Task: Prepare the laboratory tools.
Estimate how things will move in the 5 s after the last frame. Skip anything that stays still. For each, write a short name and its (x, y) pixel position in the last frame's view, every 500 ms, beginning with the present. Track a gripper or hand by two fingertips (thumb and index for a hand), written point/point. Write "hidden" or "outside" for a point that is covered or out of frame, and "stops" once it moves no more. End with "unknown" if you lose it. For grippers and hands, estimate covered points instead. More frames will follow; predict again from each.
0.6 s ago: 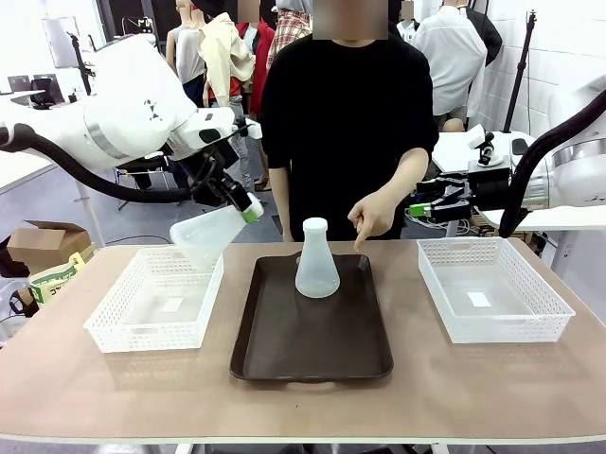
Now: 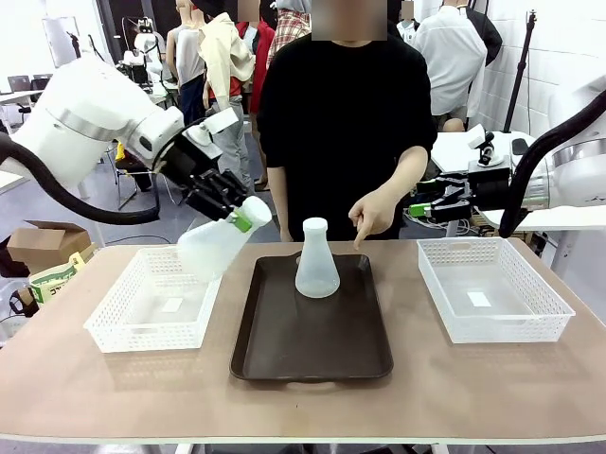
translucent conical flask with white cap: (220, 241) (241, 262) (261, 282) (295, 280) (309, 286) (311, 293) (305, 298) (306, 304) (308, 310) stops
human hand on the left: (292, 245)/(288, 257) (291, 244)/(287, 256) (291, 243)/(287, 255) (288, 232)/(284, 244) (293, 238)/(289, 251) outside outside outside outside outside outside
human hand on the right: (356, 226)/(356, 249) (359, 222)/(359, 244) (363, 218)/(362, 239) (393, 212)/(398, 223) outside outside outside outside outside outside outside
robot's left gripper: (250, 227)/(259, 217) (250, 231)/(259, 220) (272, 274)/(287, 258) (303, 268)/(317, 249) (315, 268)/(328, 252) (314, 275)/(328, 259) (309, 279)/(323, 265) (303, 282)/(321, 264) (291, 288)/(317, 267) (287, 291)/(314, 273) (287, 291)/(314, 273)

